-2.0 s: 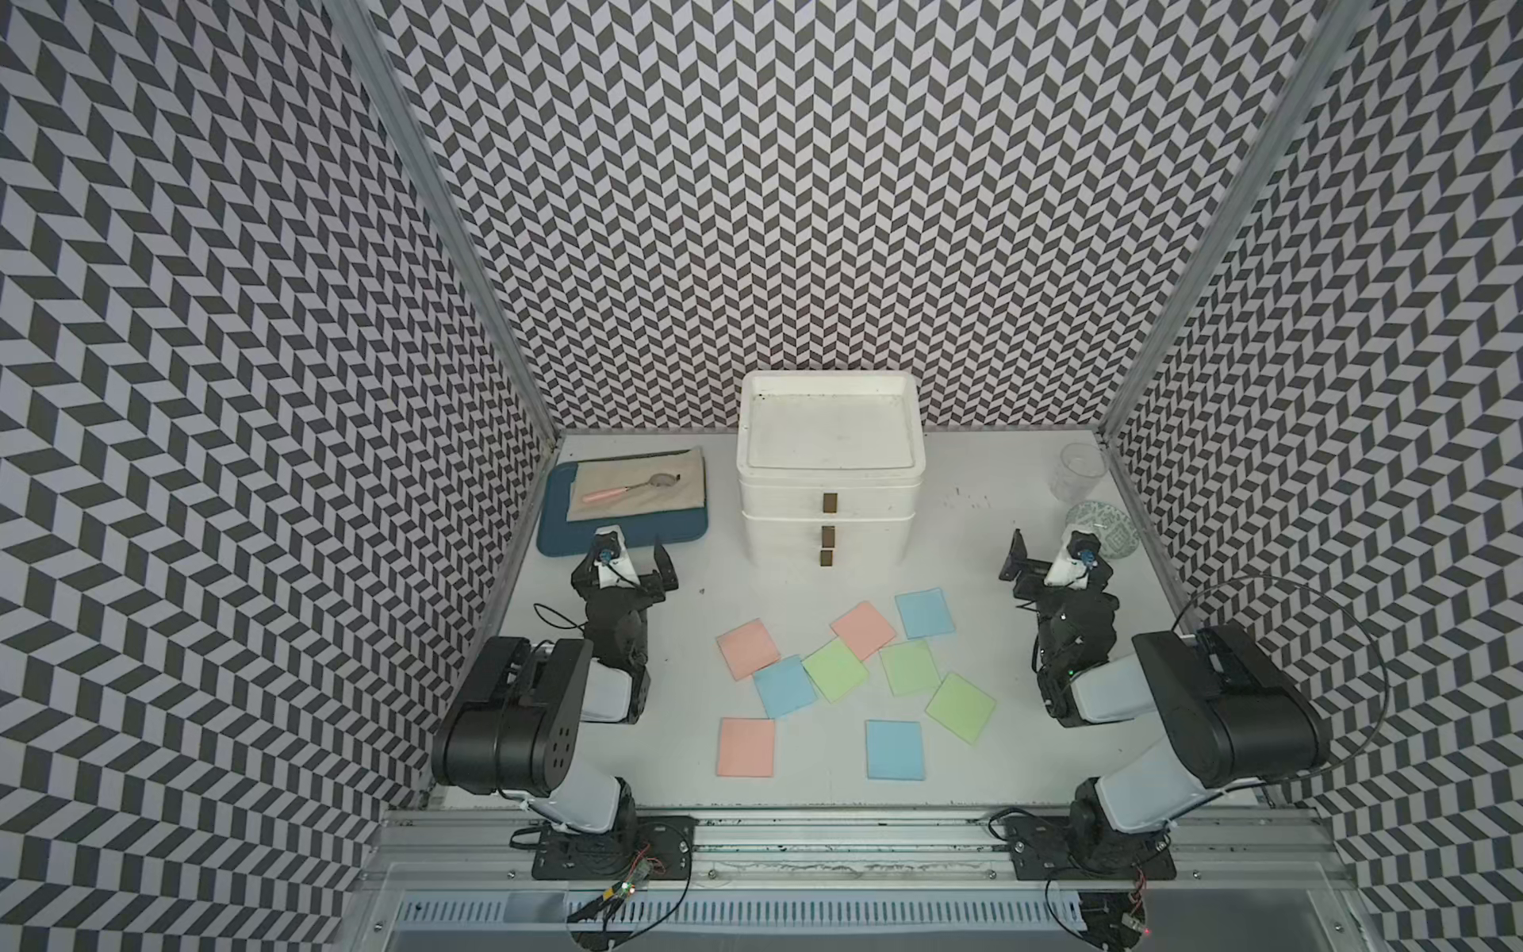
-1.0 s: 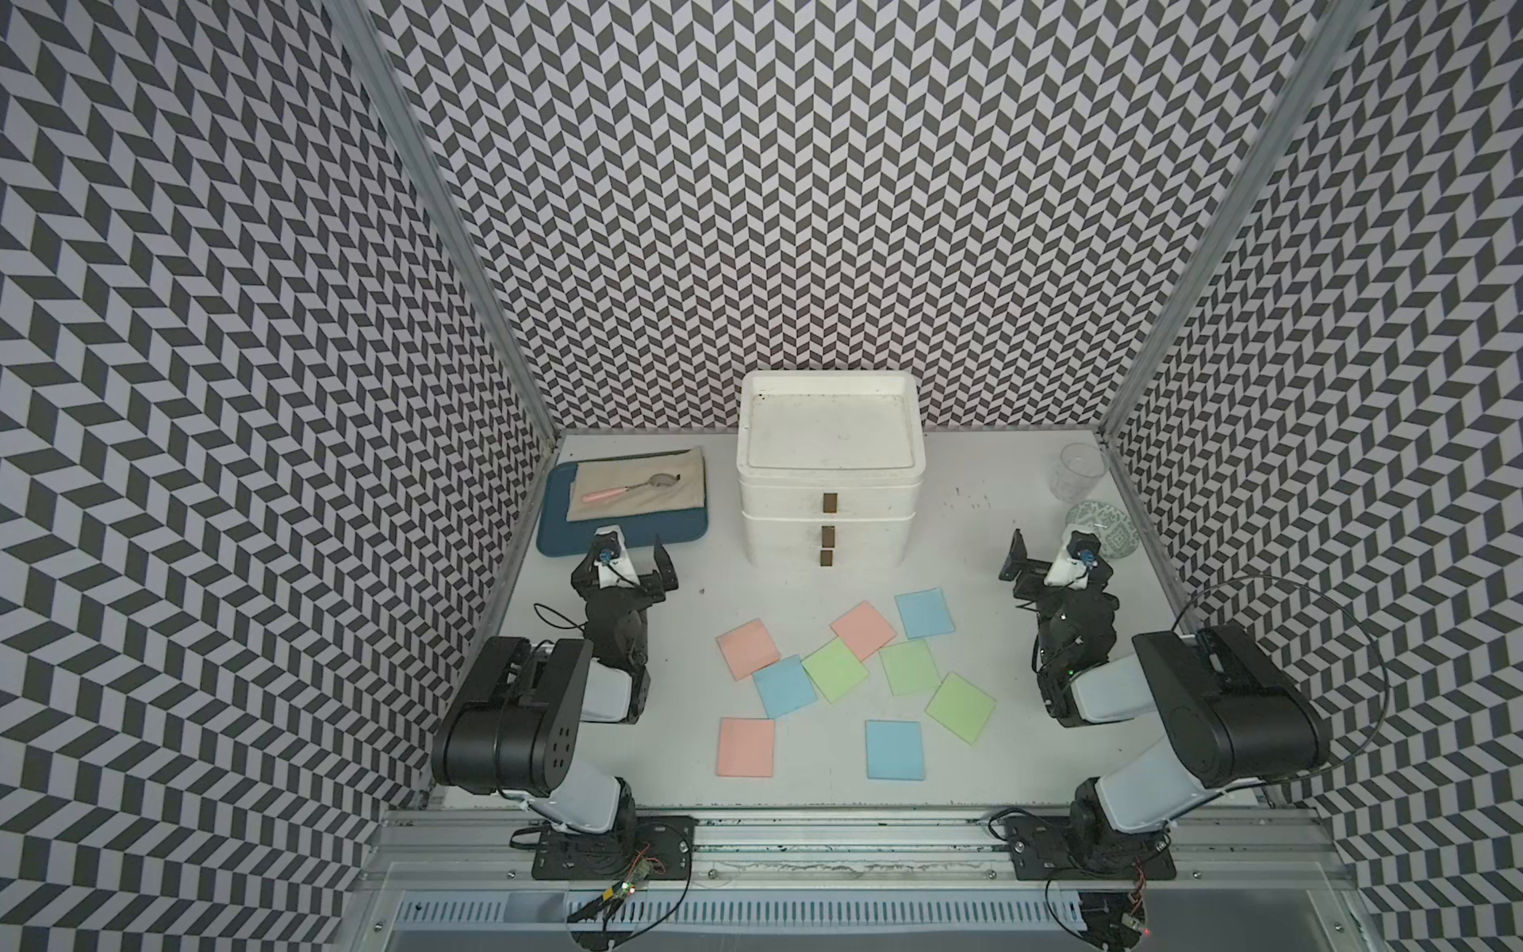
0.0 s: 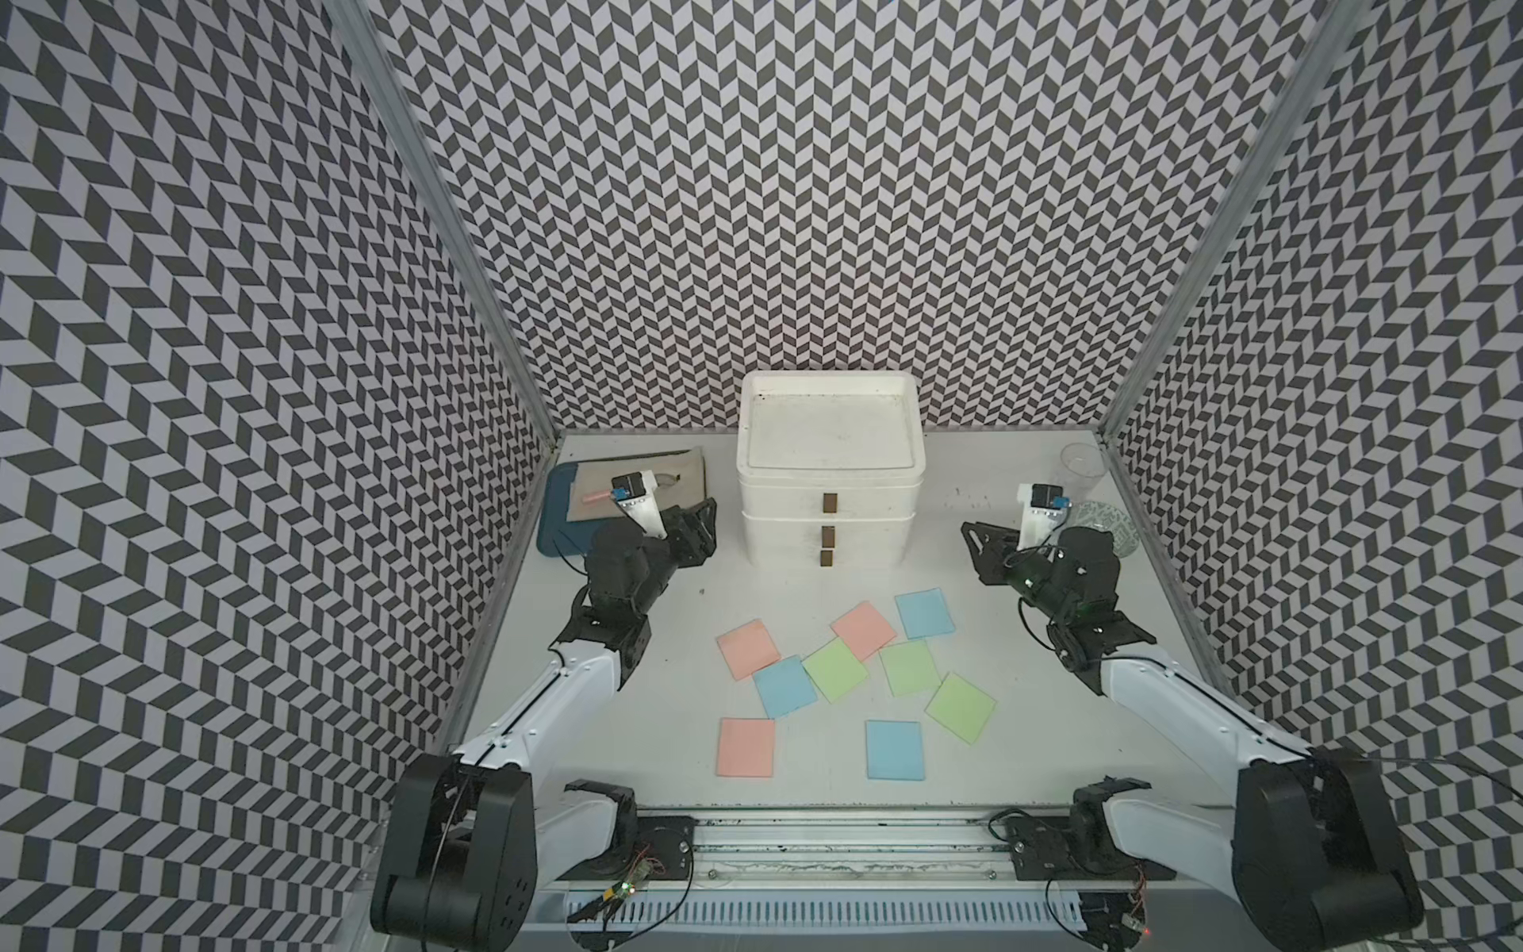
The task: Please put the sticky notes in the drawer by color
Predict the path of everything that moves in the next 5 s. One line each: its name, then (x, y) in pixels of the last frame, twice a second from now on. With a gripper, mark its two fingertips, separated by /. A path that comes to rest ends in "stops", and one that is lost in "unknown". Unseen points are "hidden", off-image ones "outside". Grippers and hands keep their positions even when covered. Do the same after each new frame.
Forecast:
robot's left gripper: (680, 509)/(714, 503) (733, 551)/(756, 542) (762, 542)/(779, 532) (765, 535)/(776, 529) (759, 525)/(765, 521) (753, 525)/(761, 522) (743, 565)/(758, 563) (750, 559)/(766, 557) stops
robot's right gripper: (963, 525)/(975, 526) (917, 552)/(924, 554) (900, 521)/(906, 523) (896, 501)/(902, 503) (897, 496)/(903, 497) (918, 558)/(925, 560) (879, 595)/(893, 594) (824, 565)/(843, 563) (815, 541)/(836, 541) stops

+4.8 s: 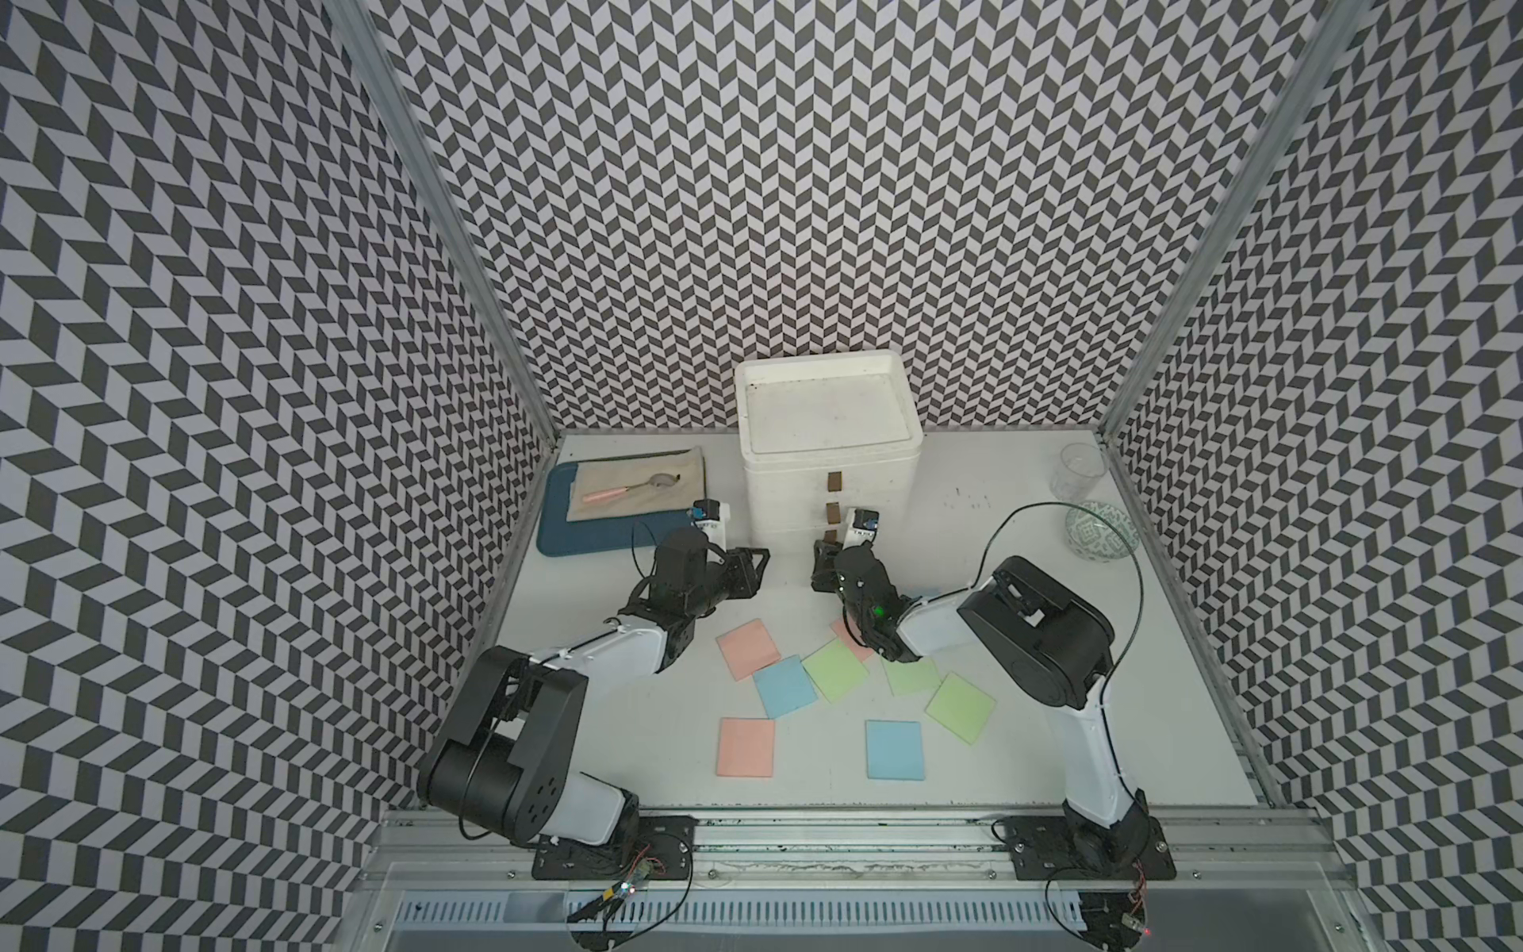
white drawer with brown handle: (830, 526) (830, 526) (830, 526) (830, 526) (830, 526) (830, 526) (830, 526) (830, 526) (830, 526) (836, 536) (839, 556)
robot's right gripper: (816, 542)/(834, 544) (823, 547)/(825, 547) (830, 575)/(838, 575) (809, 525)/(836, 527) (832, 533)/(854, 540) (826, 535)/(841, 544) (826, 530)/(838, 541) (820, 533)/(833, 545) (823, 536)/(830, 543) (832, 542)/(833, 543) (841, 598)/(843, 599)

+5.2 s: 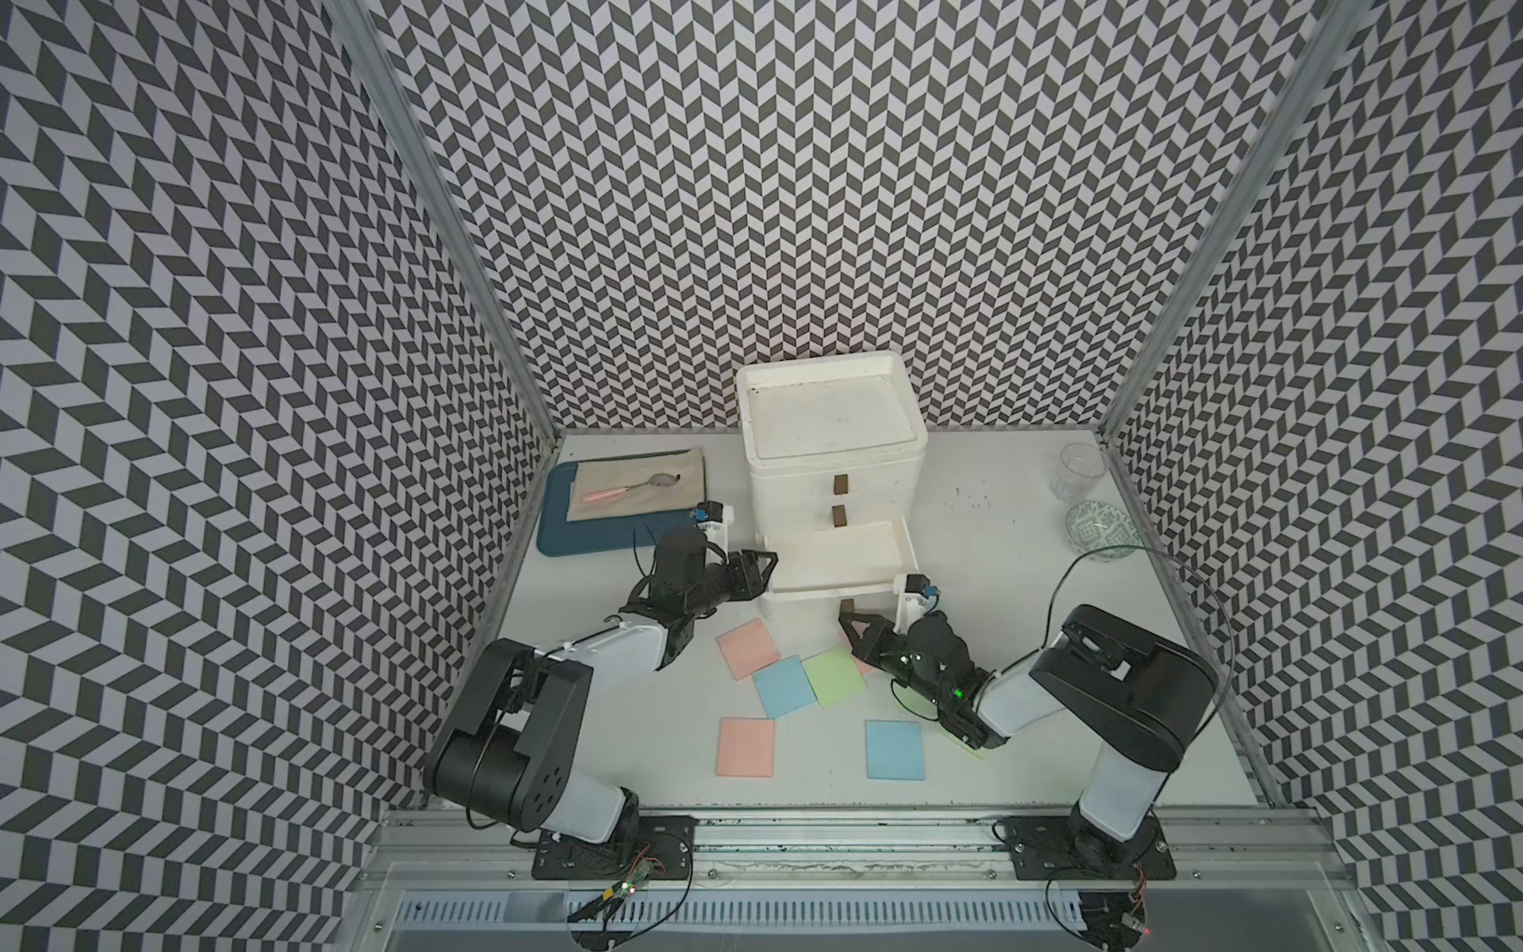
blue sticky note pad: hidden hidden hidden (930, 640) (930, 640) hidden hidden hidden (932, 595) (911, 595) (904, 592)
robot's left gripper: (754, 559)/(776, 557) (755, 560)/(778, 558) (755, 551)/(781, 550) (754, 553)/(790, 555) (758, 555)/(795, 557) (759, 555)/(797, 558) (759, 556)/(796, 560) (762, 557)/(799, 562) (808, 559)/(840, 571) (886, 580)/(903, 595) (897, 586)/(902, 590)
robot's right gripper: (840, 618)/(841, 619) (836, 633)/(851, 639) (880, 565)/(924, 575) (910, 614)/(967, 615) (906, 640)/(962, 633) (899, 637)/(952, 628) (904, 639)/(953, 632) (919, 643)/(958, 638) (908, 595)/(944, 587) (887, 607)/(915, 589) (886, 610)/(913, 591)

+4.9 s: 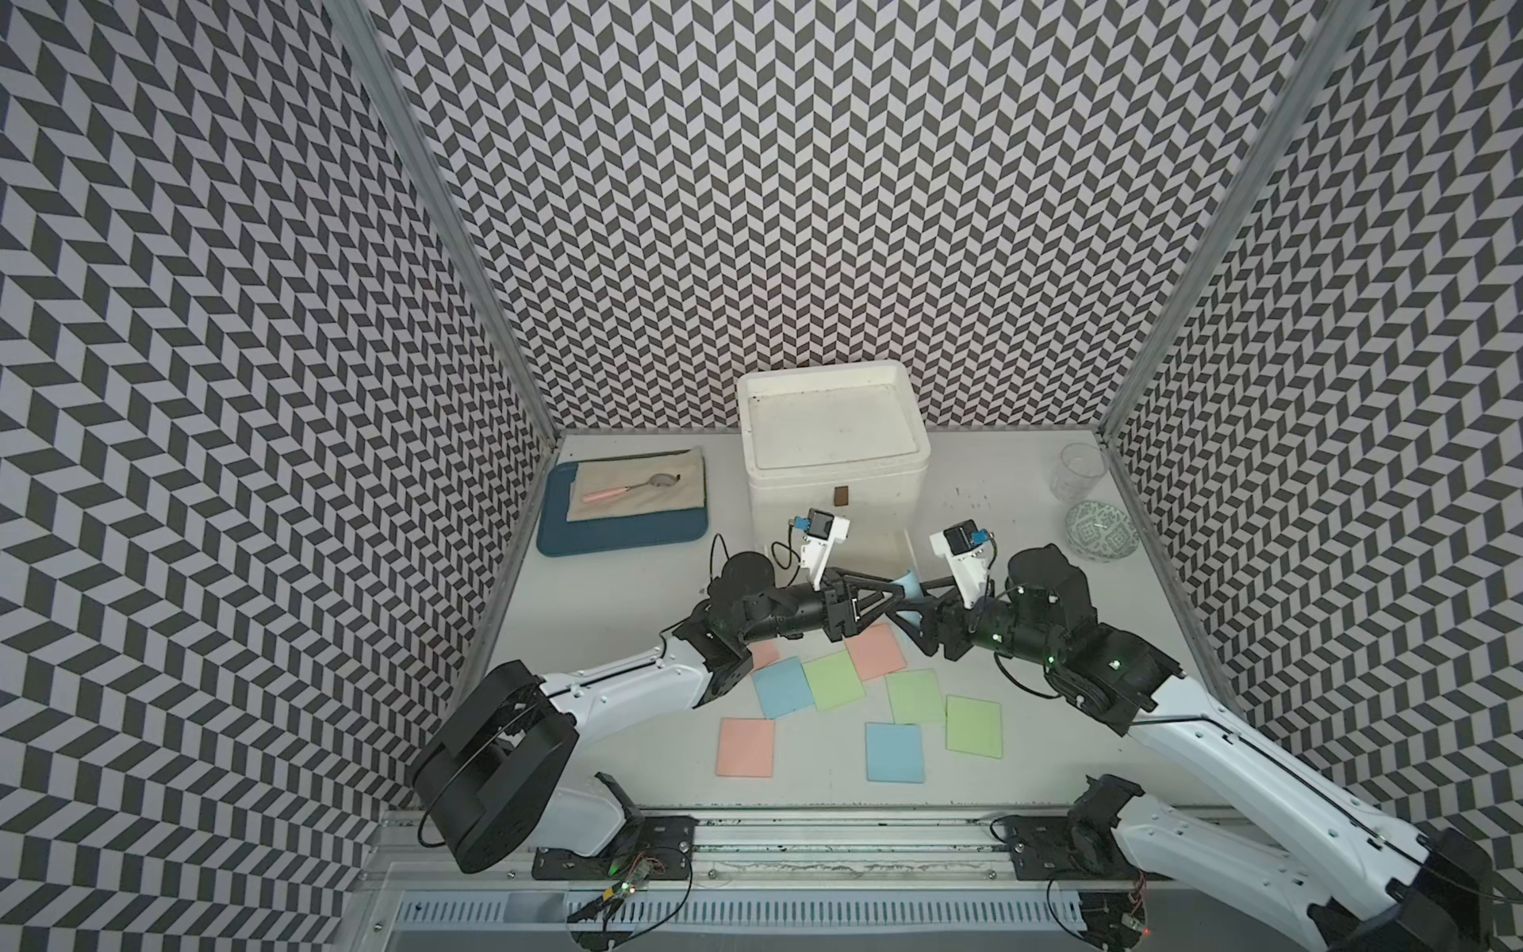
blue sticky note pad: (909, 595) (882, 580) (856, 565) (846, 558) (819, 574) stops
robot's left gripper: (894, 585)/(904, 592) (882, 568)/(884, 569) (826, 541)/(828, 540) (835, 539)/(838, 539) (812, 544)/(839, 540) (776, 582)/(809, 584) (774, 604)/(809, 614) (779, 609)/(814, 620) stops
robot's right gripper: (886, 610)/(913, 591) (890, 600)/(929, 578) (909, 588)/(954, 577) (915, 610)/(961, 597) (912, 610)/(957, 596) (839, 748)/(888, 718) (842, 777)/(904, 762) (862, 760)/(928, 753) (868, 760)/(933, 752) (856, 761)/(918, 749) (858, 774)/(916, 759)

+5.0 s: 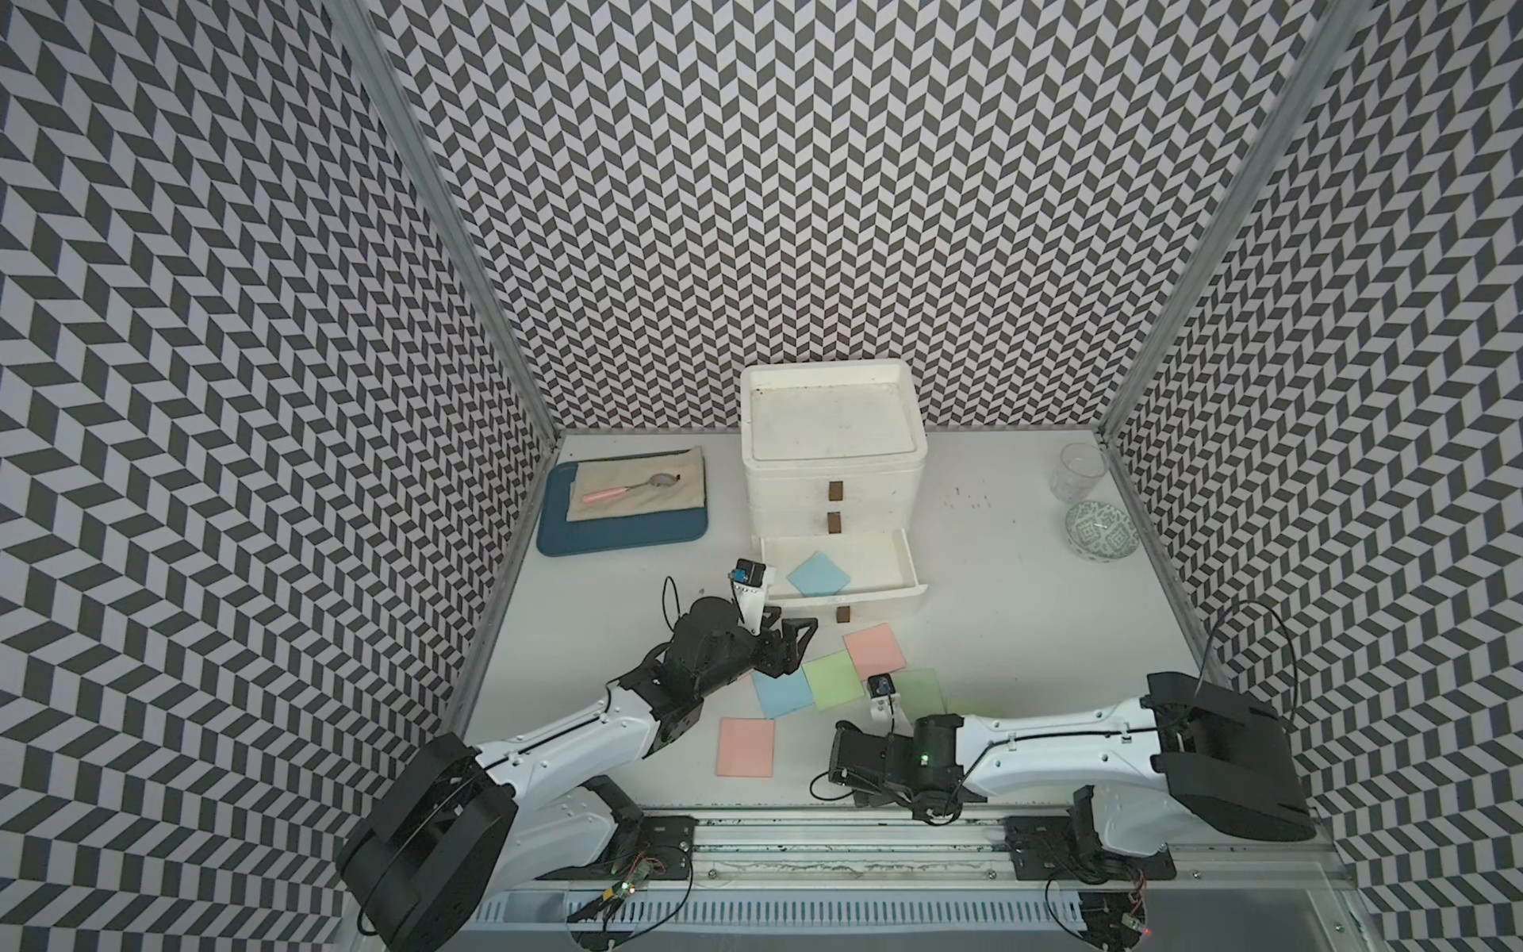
blue sticky note pad: hidden hidden (892, 597) (894, 586) (885, 588) (881, 588) (831, 554) (836, 548) (842, 551) stops
robot's left gripper: (782, 611)/(816, 624) (783, 612)/(818, 625) (805, 603)/(835, 618) (837, 563)/(862, 577) (859, 571)/(878, 584) (868, 575)/(871, 577) (813, 537)/(815, 538) (810, 528)/(810, 528) (819, 530)/(820, 531) stops
robot's right gripper: (859, 774)/(915, 760) (869, 750)/(916, 735) (866, 613)/(912, 598) (869, 604)/(911, 581) (858, 611)/(898, 584) (856, 614)/(896, 585) (890, 566)/(926, 544) (878, 587)/(882, 569) (880, 576)/(876, 566) (872, 571)/(869, 565) (867, 561)/(867, 560)

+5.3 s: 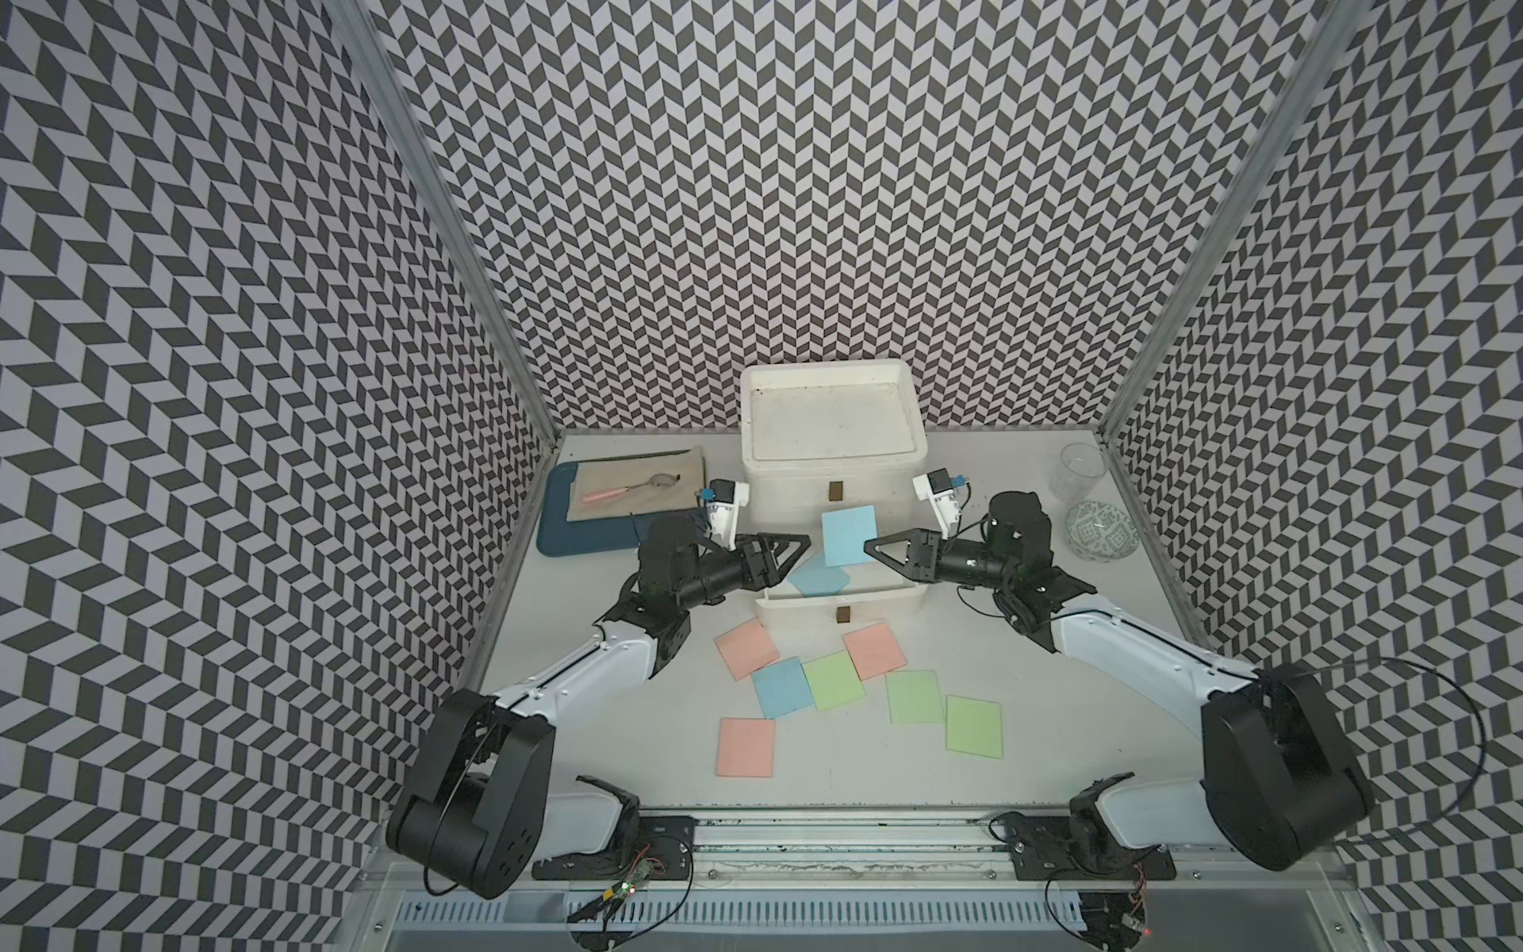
blue sticky note pad: (850, 535) (844, 546) (858, 570) (866, 569) hidden hidden (878, 571) stops
robot's left gripper: (789, 540)/(809, 541) (755, 564)/(784, 567) (757, 563)/(787, 568) (756, 563)/(786, 568) (755, 563)/(785, 568) (747, 562)/(777, 565) (724, 564)/(753, 561) stops
robot's right gripper: (866, 545)/(868, 545) (856, 556)/(860, 557) (851, 563)/(870, 566) (852, 572)/(882, 565) (826, 577)/(855, 569) (779, 640)/(812, 617) (770, 705)/(810, 672) (760, 708)/(802, 676) (761, 706)/(806, 674) (752, 714)/(799, 679) (749, 713)/(796, 680)

